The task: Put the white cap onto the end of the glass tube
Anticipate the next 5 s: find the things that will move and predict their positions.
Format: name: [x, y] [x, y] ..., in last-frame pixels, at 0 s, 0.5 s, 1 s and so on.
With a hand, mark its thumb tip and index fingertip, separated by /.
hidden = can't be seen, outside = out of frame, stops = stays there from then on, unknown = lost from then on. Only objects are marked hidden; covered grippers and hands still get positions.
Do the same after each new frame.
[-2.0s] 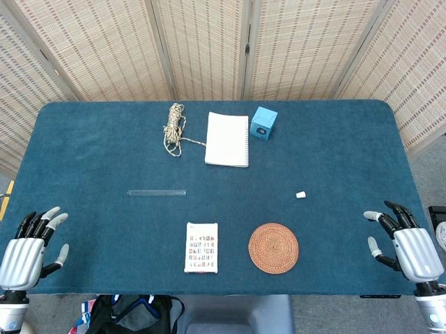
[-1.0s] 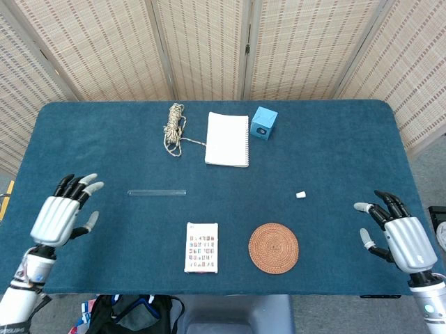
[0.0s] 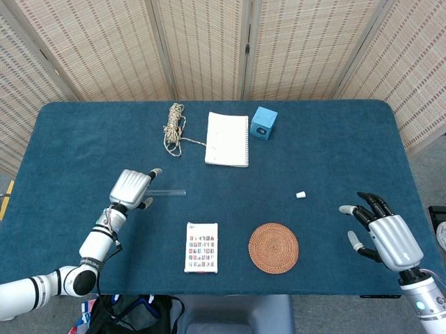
left robot hand: [151, 198]/[161, 170] [153, 199]/[158, 182] [167, 198]/[162, 185] [164, 198]/[163, 186] [165, 198]/[164, 187] [164, 197]/[164, 188] [163, 197]/[163, 189] [163, 197]/[163, 189] [164, 198]/[164, 190] stops
right robot hand: [350, 232]/[339, 209] [348, 230]/[338, 207] [349, 228]/[339, 206] [351, 228]/[341, 206] [353, 228]/[343, 206] [353, 228]/[344, 206] [354, 228]/[345, 206] [355, 228]/[346, 206] [356, 226]/[347, 204] [356, 220]/[346, 199] [356, 212]/[344, 197]

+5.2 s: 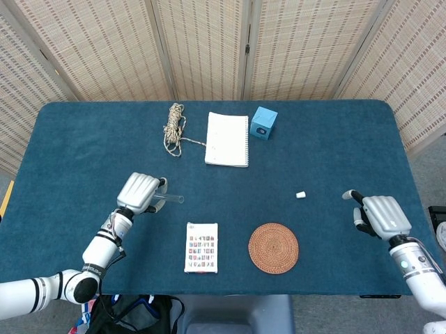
clear glass tube: [153, 195] [153, 197] [153, 198] [152, 200] [151, 201] [150, 201] stops
left robot hand: [164, 200]/[164, 192] [165, 203]/[165, 194] [166, 204]/[166, 196] [165, 206]/[165, 198] [164, 207]/[164, 200] [163, 207]/[163, 199] [163, 208]/[163, 200] stops
right robot hand: [356, 209]/[343, 197] [347, 205]/[334, 198] [330, 201]/[320, 196] [318, 198]/[309, 194] [310, 197]/[300, 194] [307, 197]/[297, 193] [309, 197]/[302, 180] [304, 199]/[299, 183] [296, 201]/[293, 189] stops

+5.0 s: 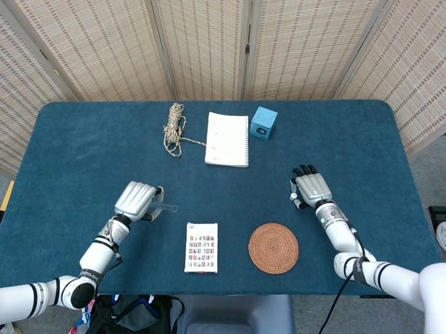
clear glass tube: [148, 203] [146, 203] [146, 202] [151, 200] [169, 202] [182, 204] [190, 206] stops
small white cap: [293, 196] [293, 196] [292, 194] [278, 183] [246, 181] [222, 191] [215, 194] [216, 194] [214, 196] [212, 198] [212, 201]
left robot hand: [161, 209]/[161, 202] [160, 209]/[160, 202] [160, 208]/[160, 200] [165, 203]/[164, 196] [180, 203]/[180, 195] [193, 205]/[192, 196] [198, 207]/[198, 198] stops
right robot hand: [295, 200]/[293, 192] [293, 200]/[293, 193] [292, 197]/[291, 191] [279, 186]/[278, 179] [249, 184]/[246, 176] [226, 194]/[221, 185] [219, 197]/[214, 188] [218, 199]/[214, 189] [217, 200]/[212, 191] [215, 202]/[211, 193] [216, 206]/[211, 196]

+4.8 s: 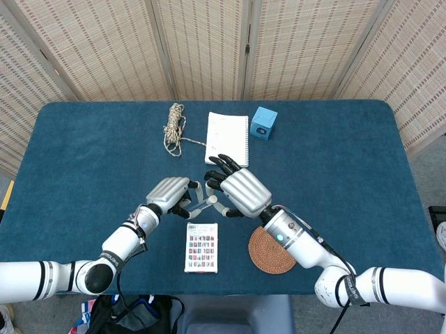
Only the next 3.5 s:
clear glass tube: [190, 208] [187, 206] [175, 200] [173, 197] [180, 196] [184, 198] stops
small white cap: [211, 200] [214, 203] [204, 199] [202, 202] [209, 204] stops
left robot hand: [200, 210]/[201, 201] [197, 209]/[198, 201] [185, 204]/[185, 196] [180, 203]/[181, 195] [186, 202]/[187, 195] [191, 204]/[194, 194] [180, 197]/[186, 178] [160, 191]/[166, 166]
right robot hand: [215, 204]/[210, 195] [217, 208]/[214, 198] [233, 204]/[223, 179] [257, 197]/[248, 168] [264, 197]/[255, 168] [268, 197]/[260, 168] [286, 196]/[279, 171] [307, 196]/[300, 177]

